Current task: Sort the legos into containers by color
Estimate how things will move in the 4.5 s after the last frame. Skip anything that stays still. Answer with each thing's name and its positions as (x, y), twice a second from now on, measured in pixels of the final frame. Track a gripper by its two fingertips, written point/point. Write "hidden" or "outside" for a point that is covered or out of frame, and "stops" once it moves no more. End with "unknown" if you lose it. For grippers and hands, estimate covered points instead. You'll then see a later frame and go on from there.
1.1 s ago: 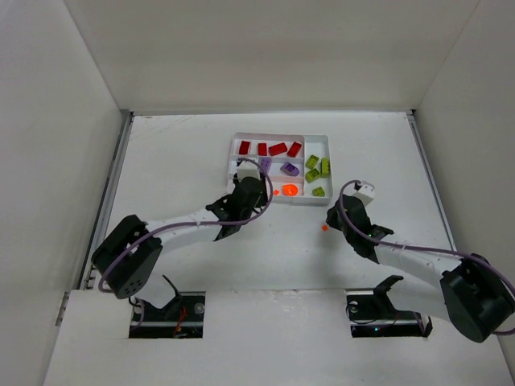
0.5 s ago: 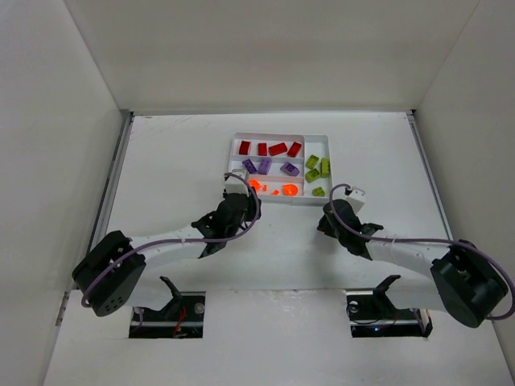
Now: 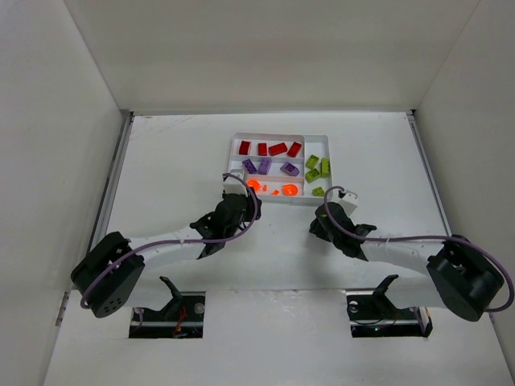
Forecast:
robot's left gripper: (250, 200)/(260, 200) (250, 200)/(260, 200) (250, 200)/(260, 200) (250, 199)/(260, 199) (249, 199)/(258, 199) (222, 195)/(233, 192) (197, 198)/(209, 189) (194, 201)/(214, 186) (193, 203)/(214, 187) (195, 209)/(217, 193)
robot's right gripper: (312, 224)/(320, 227) (313, 225)/(324, 230) (313, 228)/(320, 231) (309, 229)/(314, 230) (310, 229)/(312, 230) (293, 209)/(295, 210) (269, 181)/(277, 183) (294, 176)/(304, 179) (371, 196)/(377, 203) (372, 205)/(383, 218)

